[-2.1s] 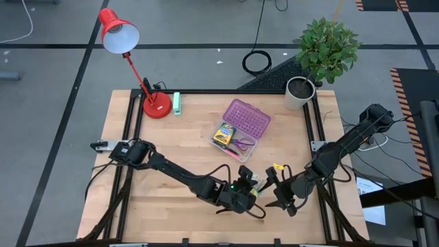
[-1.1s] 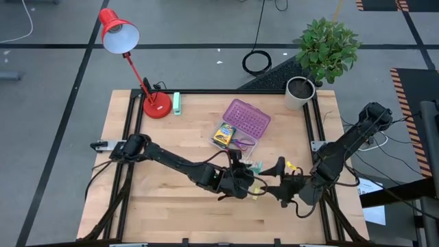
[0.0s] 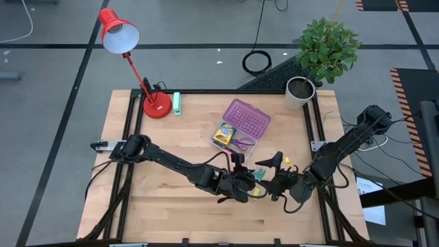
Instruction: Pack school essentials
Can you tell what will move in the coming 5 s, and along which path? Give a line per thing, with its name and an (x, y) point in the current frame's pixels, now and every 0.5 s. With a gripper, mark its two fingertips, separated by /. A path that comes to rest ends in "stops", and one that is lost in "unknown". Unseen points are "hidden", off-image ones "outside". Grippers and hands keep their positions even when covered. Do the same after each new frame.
patterned teal sticky note pack: (255, 174) (254, 175) (252, 175) (252, 173) (249, 161) (245, 147) (241, 140) (240, 143) (240, 145) stops
robot's left gripper: (255, 170)/(255, 172) (253, 170)/(253, 172) (253, 170)/(253, 172) (252, 171)/(252, 173) (225, 152)/(228, 164) (210, 162)/(214, 169) (214, 164)/(217, 171) stops
robot's right gripper: (255, 180)/(256, 163) (256, 177)/(256, 169) (256, 177)/(256, 173) (256, 175)/(256, 175) (253, 166)/(253, 165) (248, 151)/(248, 151) (243, 145)/(243, 145) (241, 147)/(241, 146) (243, 150)/(242, 147) (244, 157)/(242, 148) (248, 159)/(247, 149)

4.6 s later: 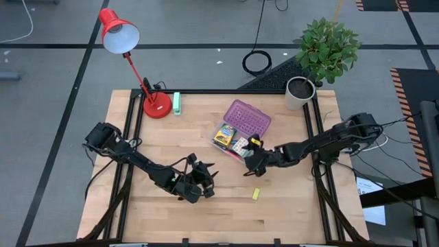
robot's left gripper: (215, 164)/(218, 171) (217, 167)/(220, 174) (220, 171)/(223, 179) (221, 175)/(223, 183) (220, 176)/(222, 184) (223, 165)/(226, 173) (225, 161)/(229, 167) (229, 160)/(233, 166) (230, 162)/(234, 169) (236, 165)/(240, 172) (236, 164)/(240, 171)
robot's right gripper: (244, 157)/(242, 147) (251, 166)/(250, 155) (260, 197)/(256, 186) (258, 202)/(253, 191) (256, 205)/(250, 193) (258, 207)/(251, 195) (261, 209)/(252, 198) (267, 210)/(257, 201) (270, 208)/(260, 198) (265, 205)/(256, 196) (262, 197)/(254, 188)

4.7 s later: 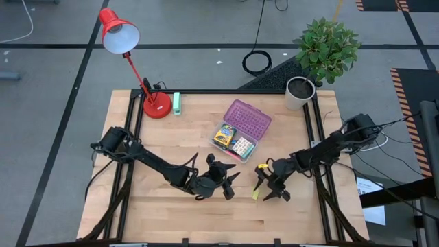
yellow eraser: (256, 193) (256, 194) (257, 194) (257, 194) (259, 189) (258, 185) (244, 188) stops
robot's left gripper: (236, 165)/(240, 172) (237, 163)/(241, 170) (237, 163)/(241, 170) (236, 166)/(240, 173) (236, 168)/(240, 175) (239, 174)/(241, 182) (238, 177)/(239, 192) (231, 180)/(232, 192) stops
robot's right gripper: (262, 200)/(254, 191) (261, 198)/(253, 190) (257, 197)/(252, 192) (256, 195)/(252, 192) (256, 194)/(253, 190) (255, 189)/(253, 185) (250, 183)/(249, 179) (250, 186)/(249, 179) (244, 194)/(243, 183) (244, 190)/(244, 183) (245, 188)/(245, 185)

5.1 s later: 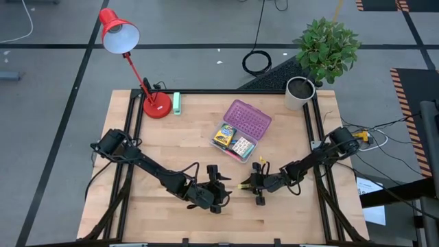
yellow eraser: (244, 186) (250, 189) (249, 185) (249, 181) (249, 181) (248, 179) (244, 165) (237, 146) (235, 142) hidden hidden
robot's left gripper: (231, 180)/(232, 191) (235, 183)/(234, 195) (238, 187)/(235, 196) (244, 179)/(241, 188) (246, 181)/(244, 186) (246, 183)/(246, 183) (242, 165)/(242, 165) (237, 139)/(237, 140) stops
robot's right gripper: (245, 189)/(244, 186) (246, 192)/(246, 188) (247, 188)/(246, 184) (246, 183)/(245, 180) (245, 183)/(244, 180) (246, 186)/(244, 180) (258, 168)/(258, 155) (266, 164)/(266, 151) stops

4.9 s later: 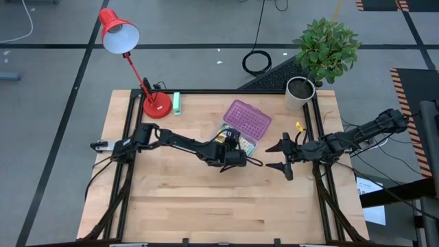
robot's left gripper: (235, 139)/(234, 140) (236, 141)/(233, 147) (232, 141)/(231, 148) (233, 142)/(231, 149) (224, 139)/(225, 144) (210, 145)/(210, 145) (199, 151)/(199, 152) (191, 154)/(191, 154) (187, 153)/(187, 153) (187, 153)/(187, 154) (180, 151)/(180, 152)
robot's right gripper: (266, 164)/(266, 151) (265, 164)/(265, 152) (265, 164)/(265, 152) (265, 164)/(265, 152) (265, 166)/(264, 155) (265, 162)/(265, 162) (265, 162)/(265, 162) (267, 159)/(267, 159) (269, 158)/(269, 158) (272, 158)/(272, 158) (277, 157)/(277, 157)

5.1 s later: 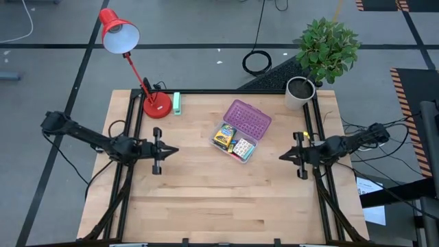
robot's left gripper: (179, 150)/(179, 151) (177, 148)/(177, 149) (177, 147)/(177, 148) (177, 145)/(177, 146) (173, 148)/(173, 148) (171, 145)/(171, 145) (173, 142)/(173, 142) stops
robot's right gripper: (278, 159)/(278, 159) (277, 153)/(277, 153) (275, 145)/(275, 145) stops

